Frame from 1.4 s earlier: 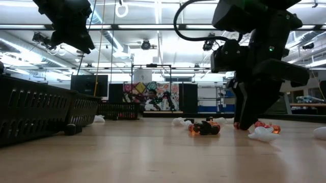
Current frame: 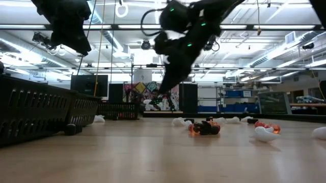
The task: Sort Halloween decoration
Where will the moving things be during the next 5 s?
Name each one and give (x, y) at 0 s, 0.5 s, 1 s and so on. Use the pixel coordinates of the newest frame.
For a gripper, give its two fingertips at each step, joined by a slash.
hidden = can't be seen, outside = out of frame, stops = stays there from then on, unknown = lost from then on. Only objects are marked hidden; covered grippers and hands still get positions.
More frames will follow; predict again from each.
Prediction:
robot's right gripper: (158, 94)/(160, 94) (122, 91)/(125, 92) (122, 100)/(127, 102) (130, 83)/(134, 85) (137, 83)/(140, 84) (162, 101)/(164, 102) (212, 114)/(215, 116) (223, 123)/(219, 121) (215, 123)/(213, 121) (203, 127)/(203, 126) (204, 129)/(204, 128)

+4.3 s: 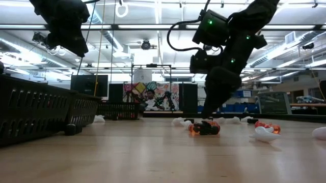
white ghost figurine: (215, 121) (212, 121) (206, 120) (164, 94) (97, 76) (54, 76) hidden hidden hidden hidden hidden
robot's left gripper: (84, 56)/(87, 52) (83, 57)/(87, 52) (83, 57)/(86, 52) (83, 57)/(86, 52) (66, 60)/(66, 54) (55, 62)/(56, 55) (63, 63)/(64, 58) (68, 75)/(70, 72) (93, 90)/(94, 86) (100, 95)/(100, 92) (107, 75)/(108, 72)
robot's right gripper: (202, 119)/(202, 119) (204, 128)/(204, 127) (200, 126)/(200, 125) (162, 88)/(163, 89) (78, 62)/(82, 65) (48, 86)/(54, 89) (68, 89)/(73, 93) (102, 63)/(105, 66) (156, 60)/(158, 63) (198, 77)/(199, 80) (212, 107)/(208, 110)

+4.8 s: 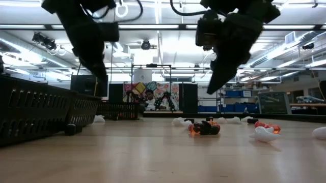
orange translucent pumpkin: (212, 125) (212, 125) (212, 125) (190, 108) (168, 91) (142, 85) hidden hidden hidden hidden hidden
robot's left gripper: (107, 82)/(107, 79) (104, 65)/(105, 61) (94, 53)/(95, 47) (91, 51)/(91, 45) (90, 47)/(90, 41) stops
robot's right gripper: (210, 90)/(208, 95) (216, 127)/(212, 126) (214, 131)/(211, 129) (201, 120)/(200, 119) (165, 92)/(166, 93) (138, 85)/(141, 86) (125, 100)/(129, 101) (126, 100)/(131, 102) (138, 81)/(142, 83) (143, 79)/(146, 82) (175, 103)/(176, 104)

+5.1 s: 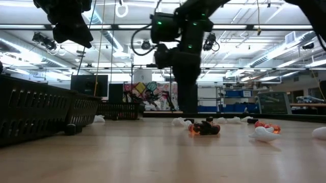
white ghost figurine: (221, 120) (221, 120) (222, 120) (221, 119) (217, 116) (191, 105) (133, 83) (74, 61) hidden hidden hidden
robot's left gripper: (90, 47)/(92, 40) (90, 47)/(92, 40) (90, 47)/(92, 40) (90, 47)/(92, 40) (90, 47)/(92, 40) (90, 47)/(92, 40) (90, 47)/(92, 40) (74, 58)/(76, 54) (72, 59)/(73, 55) (76, 56)/(76, 51) (79, 54)/(79, 50)
robot's right gripper: (180, 105)/(181, 106) (213, 103)/(214, 104) (216, 114)/(216, 113) (221, 126)/(220, 125) (217, 124)/(217, 124) (199, 108)/(198, 109) (152, 69)/(153, 72) (62, 58)/(66, 63) (54, 79)/(63, 89) (138, 78)/(140, 81) (201, 86)/(201, 92)

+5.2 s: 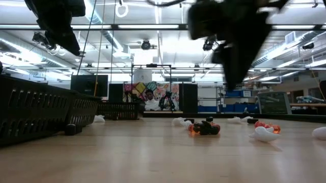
white ghost figurine: (322, 133) (322, 133) (322, 133) (322, 133) (322, 133) (313, 132) (301, 131) (300, 131) (300, 131) (300, 132) (281, 120)
robot's right gripper: (242, 85)/(233, 93) (325, 94)/(306, 100) (325, 108)/(308, 111) outside/(313, 129) outside/(317, 139) outside outside outside/(310, 124) (312, 133)/(294, 129) (306, 144)/(293, 139) (302, 141)/(296, 139)

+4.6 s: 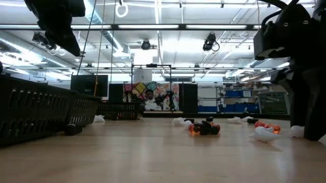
white ghost figurine: (301, 132) (276, 117) (251, 103) hidden hidden hidden hidden hidden hidden hidden hidden
robot's left gripper: (79, 55)/(79, 51) (79, 55)/(79, 51) (79, 55)/(79, 51) (73, 55)/(72, 49) (71, 55)/(71, 49) (70, 56)/(71, 49) (69, 57)/(69, 51) (72, 57)/(72, 52) stops
robot's right gripper: (305, 144)/(294, 139) (302, 141)/(296, 139) (275, 124)/(272, 124) (187, 85)/(188, 87) (95, 57)/(98, 60) (65, 94)/(72, 97) (106, 74)/(110, 77) (181, 97)/(180, 98) (182, 115)/(179, 113) (179, 129)/(177, 126) (177, 127)/(176, 126)

